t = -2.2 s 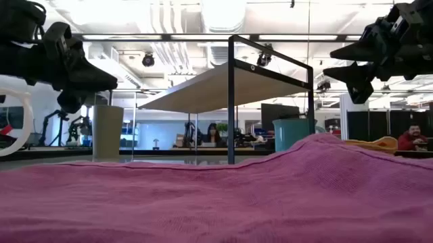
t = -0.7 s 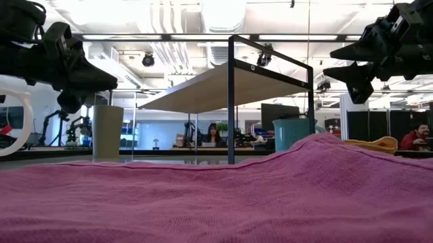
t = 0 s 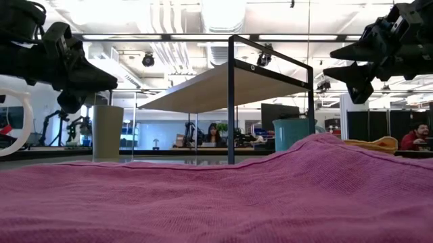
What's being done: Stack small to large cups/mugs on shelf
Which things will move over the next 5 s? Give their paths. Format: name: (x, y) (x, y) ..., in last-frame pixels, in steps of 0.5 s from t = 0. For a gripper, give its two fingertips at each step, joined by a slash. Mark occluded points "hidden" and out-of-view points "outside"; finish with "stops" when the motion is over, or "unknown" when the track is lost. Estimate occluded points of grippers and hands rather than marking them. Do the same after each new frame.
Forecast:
robot's left gripper: (115, 90)/(115, 87) (115, 90)/(115, 87) (121, 62)/(121, 58) (122, 34)/(121, 29) (118, 39)/(116, 35) (25, 45)/(18, 40) outside outside outside outside outside

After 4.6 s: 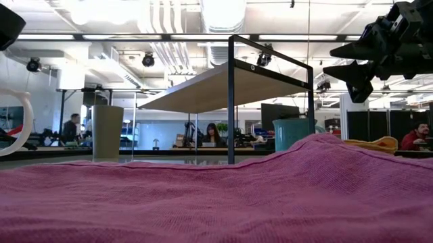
white mug: (12, 122) (15, 119) (91, 36) (125, 51) (159, 67) (180, 78) stops
robot's left gripper: outside outside (80, 49)/(80, 49) (153, 53)/(153, 53) (171, 70)/(171, 70) (164, 78)/(164, 78) (167, 80)/(169, 80) (166, 76)/(171, 75) (168, 74)/(169, 74) (169, 74)/(169, 74) (166, 68)/(171, 67)

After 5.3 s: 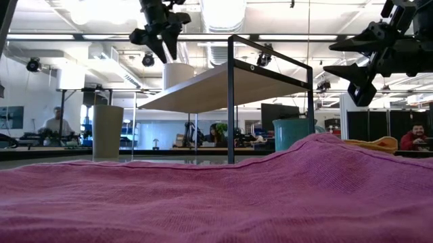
robot's left gripper: (165, 61)/(173, 58) (181, 67)/(185, 66) (189, 80)/(189, 80) (193, 78)/(193, 78) (200, 35)/(201, 34) outside outside outside outside (120, 20)/(124, 12) (112, 21)/(116, 13)
robot's right gripper: (329, 50)/(324, 67) (329, 50)/(324, 67) (329, 50)/(324, 67) (329, 50)/(324, 67) (334, 2)/(327, 19) outside (297, 25)/(302, 36) (318, 94)/(330, 98) (303, 122)/(315, 125) (293, 123)/(301, 123) (302, 126)/(312, 125)

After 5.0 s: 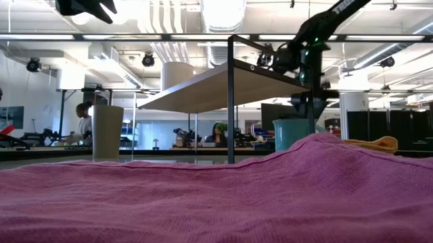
teal mug: (296, 139) (296, 139) (296, 139) (296, 139) (303, 138) (300, 111) (268, 82) (237, 52) (216, 51) (211, 59) (208, 61)
robot's left gripper: (112, 21)/(116, 13) (114, 23)/(118, 17) (111, 22)/(115, 14) (110, 19)/(112, 12) (107, 19)/(109, 12) (108, 22)/(111, 15) (117, 32)/(121, 26) (132, 20)/(136, 12) (146, 3)/outside (147, 6)/outside (146, 8)/outside
robot's right gripper: (302, 126)/(312, 125) (315, 118)/(331, 119) (303, 119)/(319, 123) (312, 131)/(323, 133) (319, 138)/(320, 138) (312, 110)/(313, 110) (282, 53)/(283, 53) (238, 50)/(239, 51) (221, 60)/(221, 60) (213, 65)/(214, 66) (213, 66)/(214, 67)

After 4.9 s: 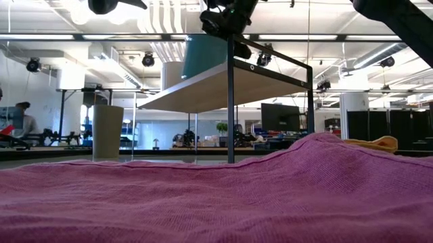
tall beige cup: (107, 133) (107, 133) (107, 133) (107, 133) (107, 133) (107, 133) (107, 133) (107, 133) (106, 133) (106, 132) (104, 84)
robot's left gripper: (146, 7)/outside (146, 9)/outside (143, 15)/(148, 5) (143, 17)/(147, 9) (154, 47)/(161, 42) (114, 48)/(120, 45) (93, 75)/(101, 74) (97, 99)/(103, 100) (93, 113)/(99, 114) (99, 115)/(99, 115) (89, 83)/(89, 83)
robot's right gripper: (213, 66)/(214, 67) (211, 72)/(212, 73) (210, 66)/(216, 72) (215, 49)/(222, 54) (212, 53)/(217, 56) (227, 59)/(233, 61) (251, 49)/(260, 52) (272, 29)/(282, 33) (285, 48)/(295, 50) (283, 52)/(293, 54) (299, 50)/(306, 51)

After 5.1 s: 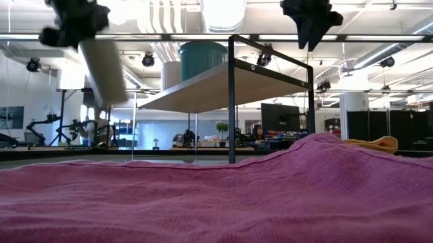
tall beige cup: (104, 72) (163, 14) (204, 17) (232, 29) (234, 31) (239, 36) stops
robot's left gripper: (94, 64)/(94, 64) outside (205, 2)/(205, 2) (217, 22)/(217, 22) (219, 27)/(219, 27) (225, 24)/(228, 20) (223, 27)/(226, 23) (222, 17)/(225, 13) outside outside outside
robot's right gripper: (302, 50)/(309, 52) (312, 59)/(317, 63) (301, 44)/(301, 44) (275, 39)/(275, 39) (268, 43)/(268, 43) (265, 46)/(265, 46) (259, 45)/(259, 45) (263, 49)/(263, 49) outside outside outside

